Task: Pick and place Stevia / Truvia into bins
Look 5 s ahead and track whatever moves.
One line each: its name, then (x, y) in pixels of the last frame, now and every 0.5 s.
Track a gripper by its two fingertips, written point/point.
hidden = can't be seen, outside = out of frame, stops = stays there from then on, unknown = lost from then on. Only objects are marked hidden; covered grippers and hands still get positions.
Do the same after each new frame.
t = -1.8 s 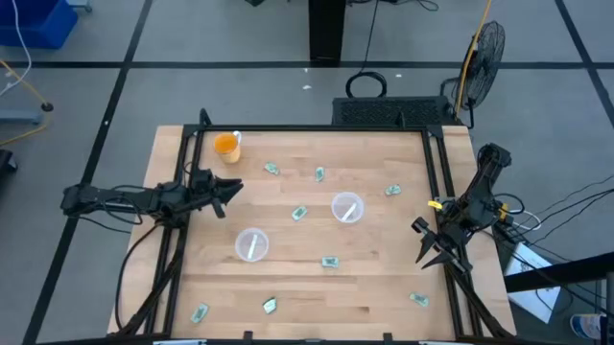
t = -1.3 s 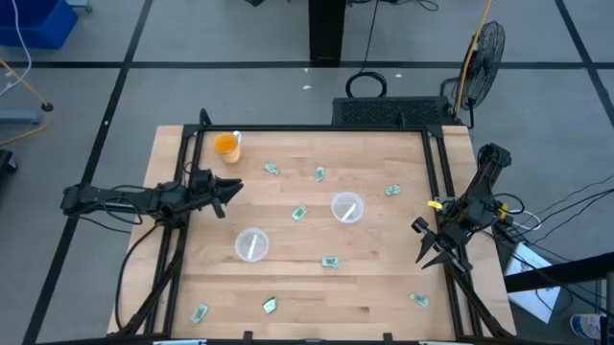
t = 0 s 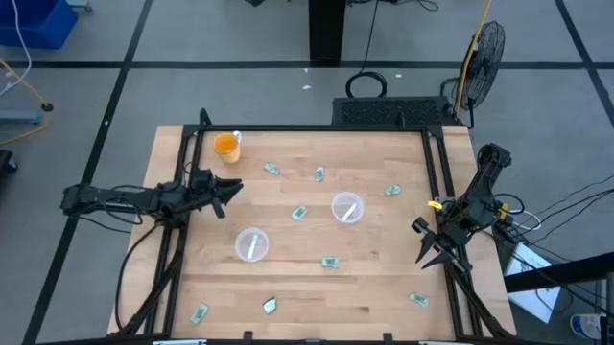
robot's left gripper: (242, 181)/(244, 186) (242, 181)/(244, 186) (241, 179)/(243, 183) (238, 173)/(240, 177) (236, 171)/(237, 176) (246, 208)/(246, 214) (210, 263)/(213, 270) (205, 289)/(208, 296) (199, 306)/(201, 313) (200, 303)/(202, 310) (206, 298)/(207, 299)
robot's right gripper: (422, 267)/(417, 263) (422, 267)/(417, 263) (422, 267)/(417, 263) (422, 267)/(417, 263) (427, 263)/(422, 260) (420, 251)/(416, 247) (422, 236)/(418, 231) (407, 207)/(407, 202) (407, 206)/(407, 200) (410, 202)/(410, 196) (410, 202)/(410, 196)

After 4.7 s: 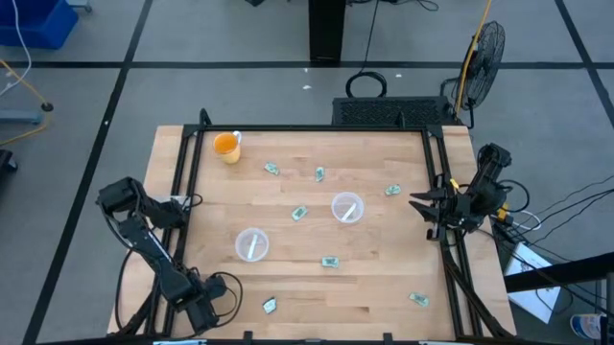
robot's left gripper: (200, 302)/(201, 305) (215, 285)/(215, 285) (237, 239)/(237, 240) (255, 236)/(255, 239) (255, 237)/(256, 241) (254, 236)/(256, 242) (267, 215)/(268, 219) (272, 208)/(273, 212) (277, 201)/(278, 205) stops
robot's right gripper: (410, 202)/(410, 196) (410, 202)/(410, 196) (410, 201)/(411, 196) (410, 202)/(410, 196) (410, 202)/(410, 196) (408, 195)/(409, 190) (401, 207)/(403, 201) (393, 277)/(390, 271) (415, 293)/(415, 288) (416, 298)/(416, 293) (417, 297)/(417, 293)

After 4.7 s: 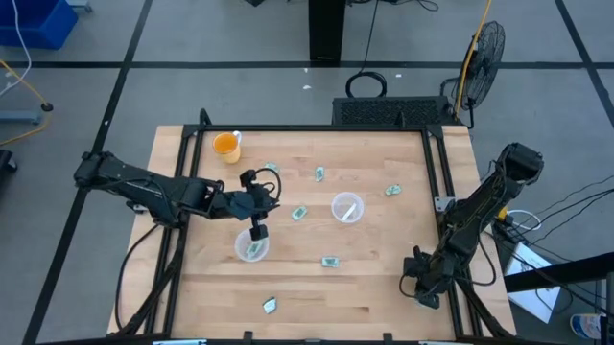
green sweetener packet: (419, 299) (404, 288) (388, 277) (368, 242) (351, 204) hidden hidden (345, 211) stops
robot's left gripper: (280, 201)/(280, 204) (279, 201)/(280, 205) (279, 201)/(280, 205) (279, 197)/(280, 201) (274, 168)/(276, 171) (274, 167)/(276, 170) (271, 168)/(274, 171) (266, 164)/(268, 166) (276, 173)/(279, 177) (277, 168)/(283, 173) (275, 169)/(278, 171)
robot's right gripper: (417, 298)/(417, 293) (416, 296)/(416, 295) (400, 291)/(400, 291) (365, 205)/(365, 205) (346, 201)/(346, 201) (345, 206)/(345, 205) (339, 205)/(339, 200) (338, 203)/(339, 198) (339, 206)/(339, 201) (334, 202)/(334, 197) (334, 202)/(334, 197)

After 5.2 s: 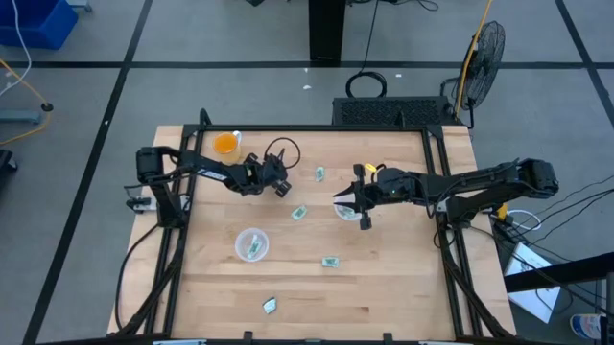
green sweetener packet: hidden hidden (270, 232) hidden hidden hidden hidden hidden hidden (245, 247) (245, 247)
robot's left gripper: (276, 170)/(277, 170) (277, 175)/(277, 175) (263, 248)/(263, 248) (251, 257)/(251, 257) (250, 254)/(250, 255) (250, 251)/(252, 255) (252, 249)/(254, 254) (256, 245)/(258, 250) (255, 234)/(257, 238) (277, 209)/(278, 214) (282, 202)/(283, 207)
robot's right gripper: (334, 202)/(334, 196) (335, 202)/(334, 197) (335, 203)/(335, 198) (335, 203)/(335, 198) (335, 203)/(335, 198) (335, 203)/(335, 198) (335, 203)/(335, 198) (335, 203)/(335, 198) (352, 195)/(352, 190) (380, 208)/(381, 200) (386, 201)/(387, 193)

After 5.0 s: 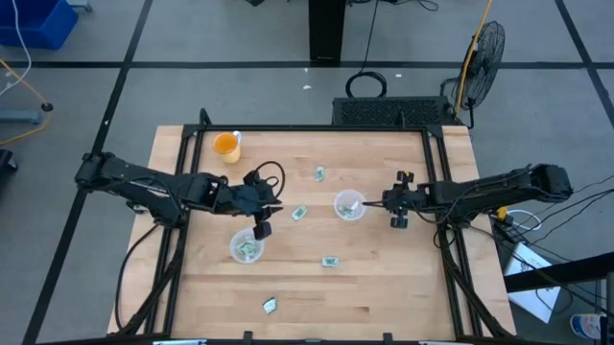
robot's left gripper: (282, 202)/(283, 208) (284, 198)/(285, 203) (284, 197)/(285, 203) (284, 197)/(285, 203) (284, 197)/(285, 203) (284, 197)/(285, 203) (284, 198)/(285, 203) (283, 194)/(285, 200) (298, 183)/(299, 187) (312, 179)/(314, 186) (318, 175)/(322, 185)
robot's right gripper: (387, 201)/(388, 193) (387, 196)/(389, 189) (388, 195)/(390, 188) (389, 193)/(391, 187) (386, 191)/(386, 191) (357, 196)/(357, 196) (349, 209)/(349, 209) (347, 207)/(347, 204) (348, 209)/(348, 204) (350, 222)/(349, 218) (349, 221)/(349, 216)

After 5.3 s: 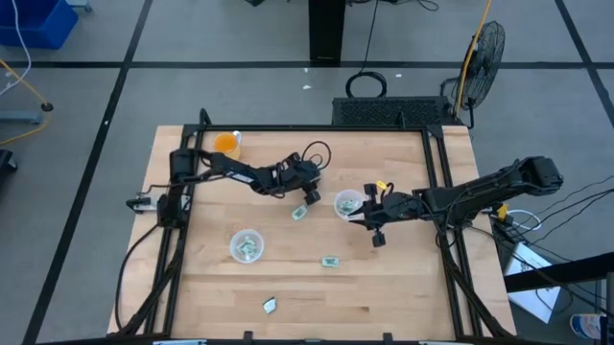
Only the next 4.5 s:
robot's left gripper: (315, 171)/(319, 179) (316, 173)/(319, 180) (318, 171)/(321, 178) (318, 172)/(321, 179) (316, 170)/(317, 173) (312, 168)/(312, 168) (268, 190)/(268, 191) (242, 236)/(242, 236) (244, 250)/(244, 250) (249, 246)/(250, 247)

